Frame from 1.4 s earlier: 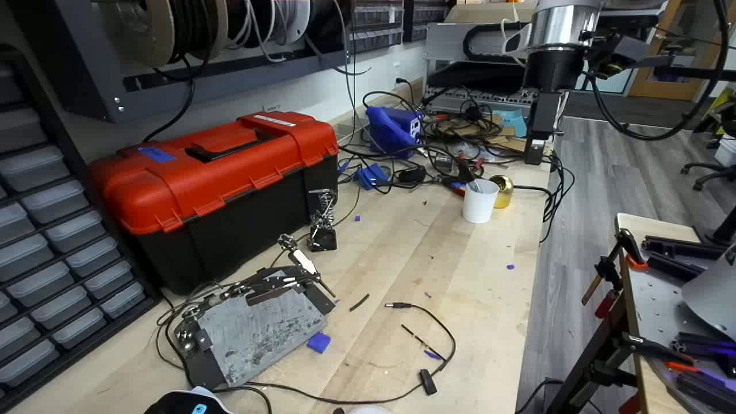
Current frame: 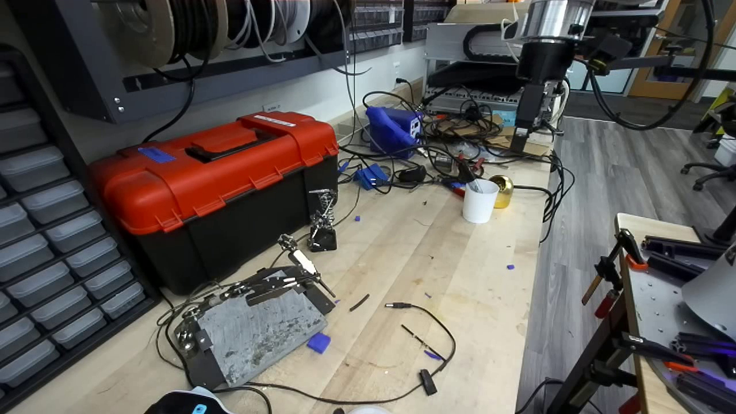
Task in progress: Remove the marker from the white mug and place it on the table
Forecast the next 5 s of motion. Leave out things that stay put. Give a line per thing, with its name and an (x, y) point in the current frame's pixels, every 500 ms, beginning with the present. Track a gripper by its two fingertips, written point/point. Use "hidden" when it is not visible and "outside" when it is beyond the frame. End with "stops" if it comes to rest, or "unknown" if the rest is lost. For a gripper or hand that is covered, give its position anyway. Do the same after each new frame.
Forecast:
gray marker with black cap: (475, 190) (475, 190) (475, 190) (475, 190) (475, 190) (475, 190) (475, 190) (476, 192) (480, 189) (483, 173) (485, 166)
gripper: (519, 144)/(517, 150) (494, 140)/(486, 147) (485, 148)/(473, 157) (481, 152)/(468, 161) (477, 159)/(463, 169) (474, 163)/(460, 173) (470, 170)/(462, 177) (468, 174)/(465, 176) (471, 171)/(469, 173) (478, 153)/(475, 155) (480, 130)/(478, 132)

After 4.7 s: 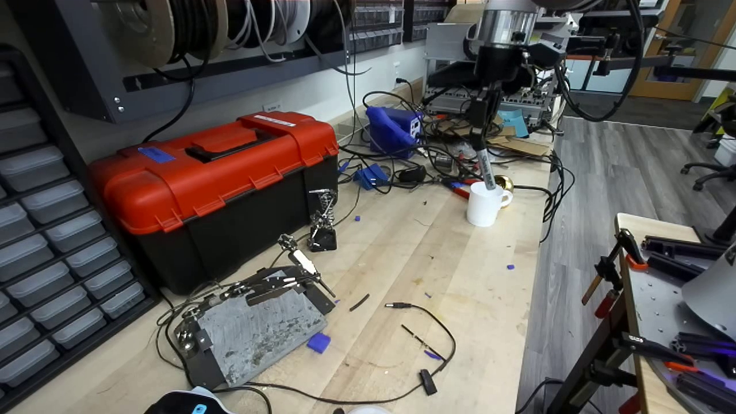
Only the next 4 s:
gray marker with black cap: (484, 164) (486, 167) (488, 170) (469, 187) (459, 204) (454, 221) (450, 238) (444, 243) (438, 249)
gripper: (478, 142)/(476, 144) (484, 129)/(482, 131) (476, 144)/(475, 146) (455, 164)/(454, 167) (437, 182)/(436, 185) (432, 206)/(430, 209) (431, 221)/(430, 224) (430, 224)/(428, 229) (431, 214)/(424, 226)

